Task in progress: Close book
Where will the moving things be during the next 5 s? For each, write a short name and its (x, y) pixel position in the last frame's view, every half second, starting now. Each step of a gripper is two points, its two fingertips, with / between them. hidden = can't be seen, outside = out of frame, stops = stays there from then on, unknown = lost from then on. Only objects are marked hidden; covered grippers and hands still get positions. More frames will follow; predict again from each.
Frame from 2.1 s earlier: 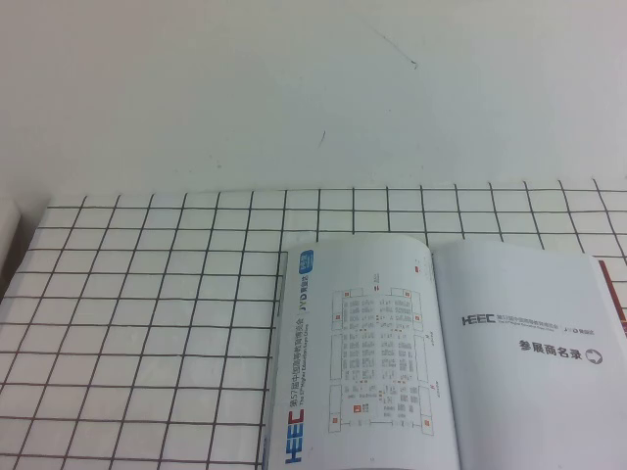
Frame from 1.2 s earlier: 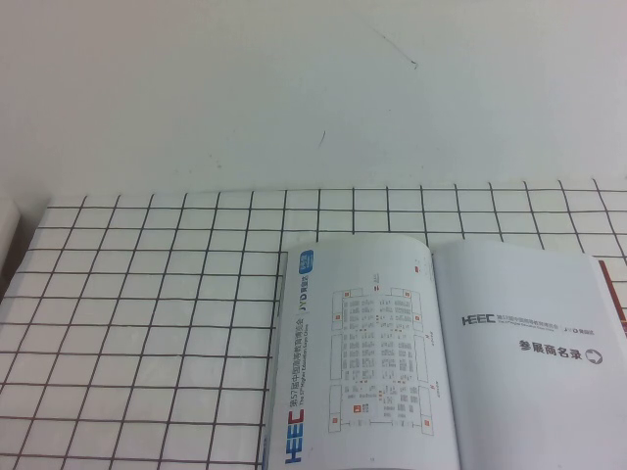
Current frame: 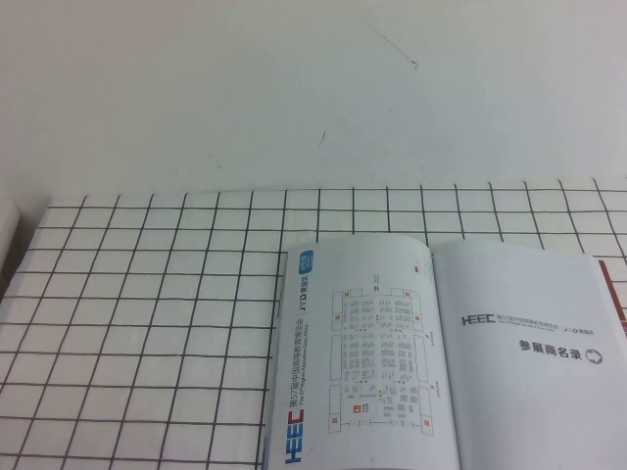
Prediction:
white HEEC catalogue book: (449, 356) (449, 356) (449, 356) (449, 356) (449, 356) (449, 356) (449, 356) (450, 355) (453, 352) (511, 339) (517, 338)
left gripper: outside outside outside outside outside (80, 426)/(76, 419) (144, 402)/(140, 391) (205, 383)/(203, 370) (237, 377)/(235, 366) (331, 361)/(329, 351) (416, 295)/(416, 283)
right gripper: outside outside outside outside outside outside (529, 367)/(523, 351) (510, 378)/(501, 360) (477, 396)/(463, 376) (478, 397)/(463, 377) (484, 392)/(469, 370)

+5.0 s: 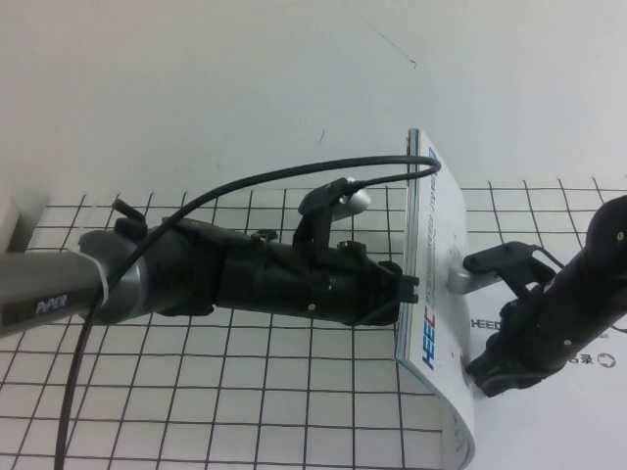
white HEEC catalogue book: (517, 338) (532, 353) (536, 360) stops
left gripper: (416, 295)/(416, 283) (463, 262)/(462, 250) (373, 278)/(370, 267) (199, 341)/(192, 331) outside outside (106, 468)/(99, 465) (55, 430)/(44, 423) (11, 464)/(5, 460) outside outside

